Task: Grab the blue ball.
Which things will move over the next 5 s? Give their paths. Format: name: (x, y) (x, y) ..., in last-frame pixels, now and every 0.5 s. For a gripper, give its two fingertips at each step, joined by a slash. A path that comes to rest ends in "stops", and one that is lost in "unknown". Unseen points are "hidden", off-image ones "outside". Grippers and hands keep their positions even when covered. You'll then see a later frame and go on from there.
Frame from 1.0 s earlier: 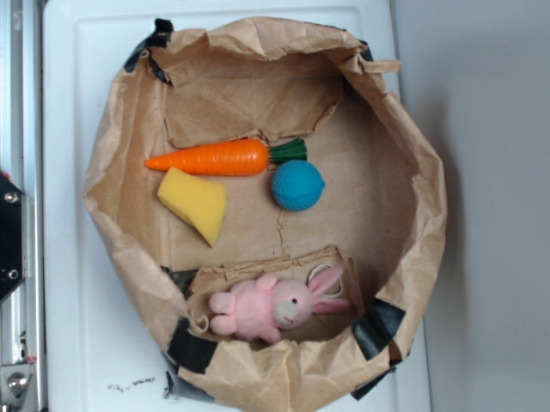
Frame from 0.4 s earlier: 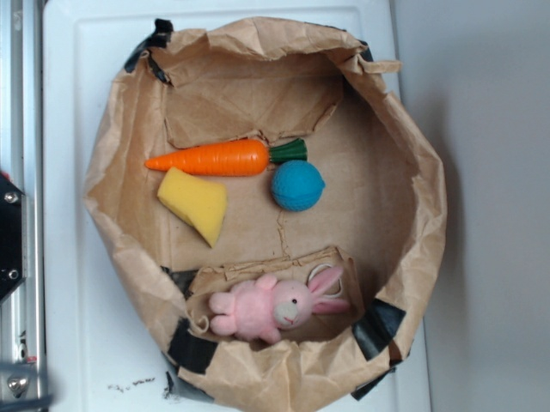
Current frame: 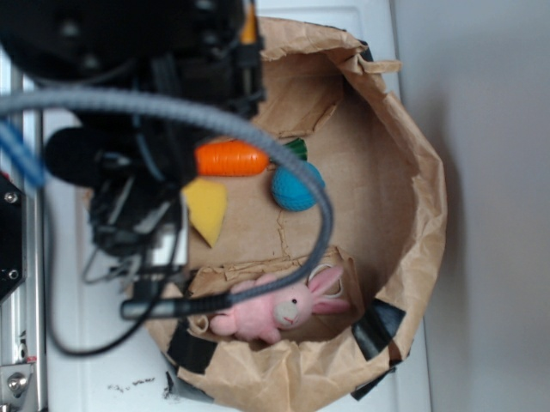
black robot gripper: (172, 245)/(172, 116) (196, 247)/(196, 121) (203, 250)/(203, 130) (64, 257)/(59, 129) (90, 262)/(76, 133) (224, 269)/(219, 145) (298, 269)/(298, 157) (305, 253)/(305, 148) (313, 238)/(313, 140) (313, 226)/(313, 139) (321, 221)/(320, 148)

